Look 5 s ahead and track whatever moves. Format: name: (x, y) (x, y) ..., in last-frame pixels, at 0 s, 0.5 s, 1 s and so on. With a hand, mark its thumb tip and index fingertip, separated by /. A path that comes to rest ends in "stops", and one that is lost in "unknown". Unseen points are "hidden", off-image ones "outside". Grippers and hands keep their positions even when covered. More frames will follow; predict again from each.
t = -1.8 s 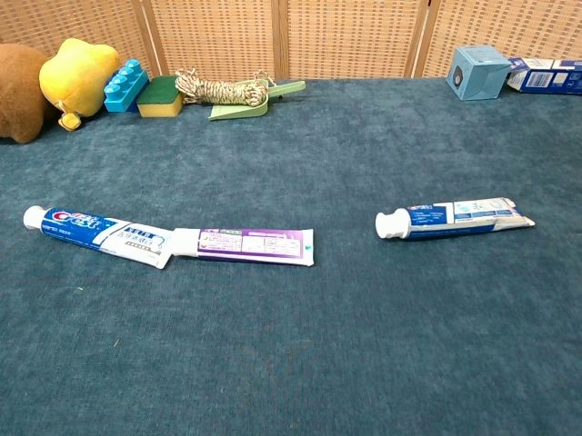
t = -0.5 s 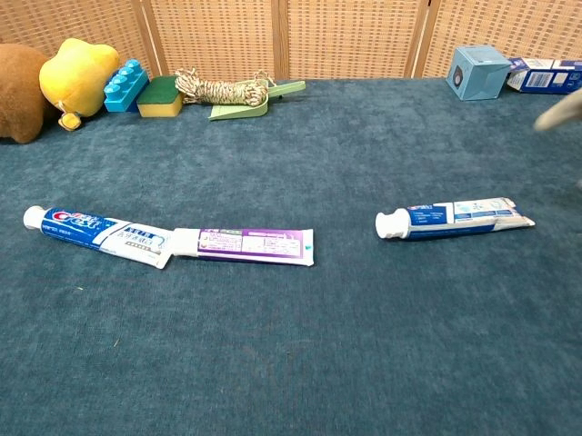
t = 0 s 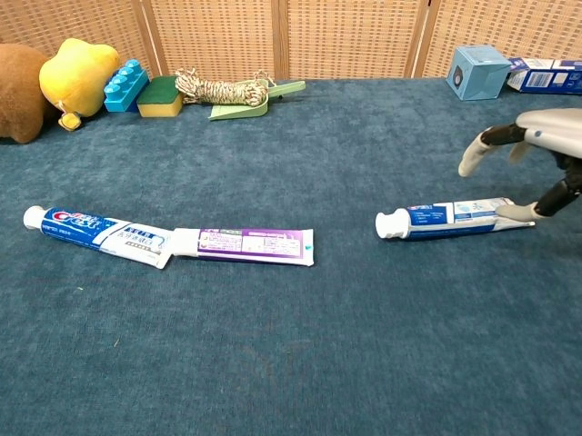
blue and white toothpaste tube: (454, 220) (454, 220) (454, 220) (449, 223) (440, 215) (432, 207) (436, 185) (434, 184) (410, 192) (379, 200) (356, 206)
left hand: outside outside outside outside outside outside outside (0, 141)/(54, 91) (95, 155)/(140, 110) (174, 167)/(215, 126) (228, 181)/(267, 143)
right hand: (497, 211)/(463, 173) (489, 221)/(457, 187) (487, 230)/(461, 199) (482, 232)/(462, 204) (470, 225)/(458, 198) (461, 217)/(456, 192) (469, 198)/(465, 173) (471, 200)/(466, 173) (449, 208)/(443, 178) (420, 217)/(414, 185) (399, 223)/(393, 190)

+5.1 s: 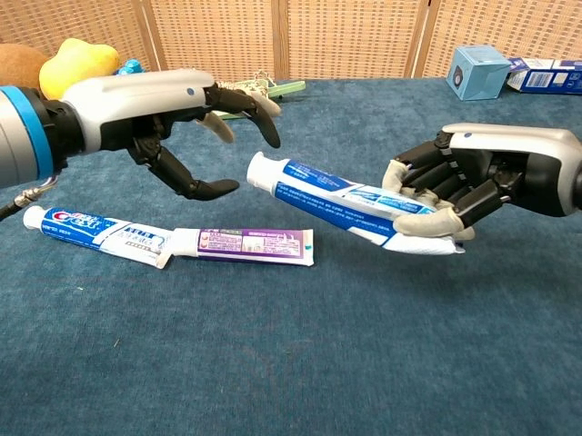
blue and white toothpaste tube: (352, 207) (352, 212) (358, 209) (362, 209) (364, 206) (366, 196) (369, 177) (373, 159) (428, 158) (506, 173) (498, 194)
left hand: (237, 184)/(276, 146) (255, 188)/(286, 161) (252, 189)/(283, 161) (253, 187)/(280, 162) (251, 184)/(273, 165) (245, 180)/(263, 165) (241, 181)/(260, 166) (242, 175)/(268, 151) (130, 98)/(166, 53) outside outside
right hand: (396, 224)/(389, 191) (395, 229)/(388, 194) (401, 226)/(395, 193) (404, 226)/(397, 193) (407, 220)/(401, 190) (408, 204)/(404, 179) (409, 182)/(410, 160) (412, 165)/(417, 144) (464, 163)/(468, 142) (543, 176)/(545, 156) (555, 176)/(546, 159)

